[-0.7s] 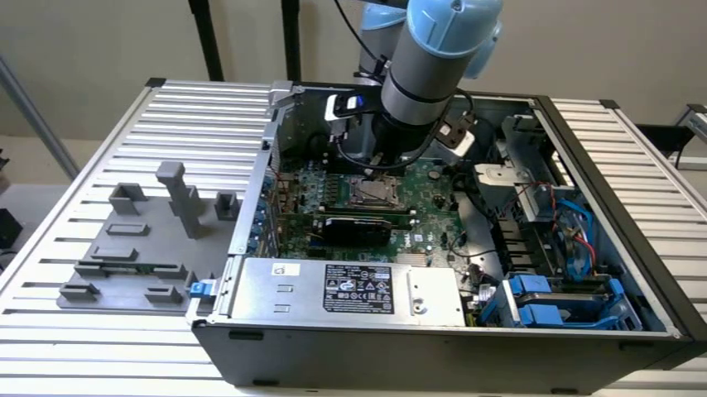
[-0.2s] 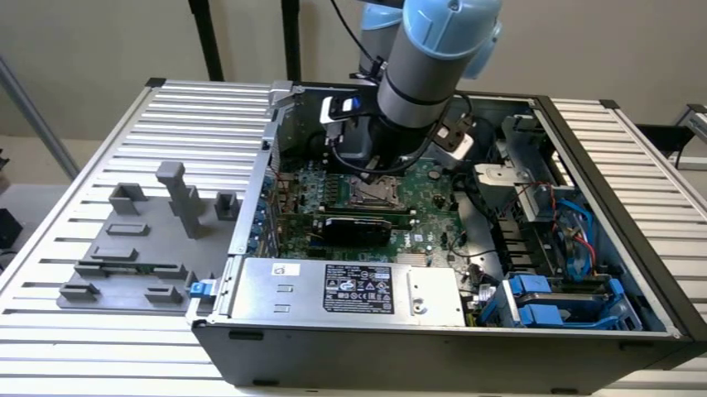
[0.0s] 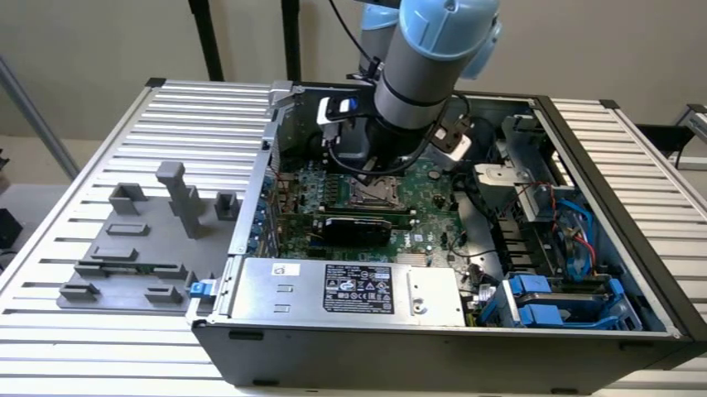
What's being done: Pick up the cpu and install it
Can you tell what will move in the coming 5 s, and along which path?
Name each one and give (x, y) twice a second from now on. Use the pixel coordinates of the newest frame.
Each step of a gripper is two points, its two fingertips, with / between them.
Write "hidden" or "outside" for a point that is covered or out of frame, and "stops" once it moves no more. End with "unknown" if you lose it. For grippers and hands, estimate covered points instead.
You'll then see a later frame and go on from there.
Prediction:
metal CPU socket lever: (357, 180) (355, 182) (354, 183) (353, 185) (352, 186) (351, 187) (350, 188) stops
gripper: (373, 182)/(373, 181) (368, 184)/(368, 184) (365, 187)/(366, 187) (362, 188)/(363, 188) (359, 190)/(359, 190) (357, 192)/(357, 192) (352, 194)/(353, 194) (349, 197)/(350, 196) stops

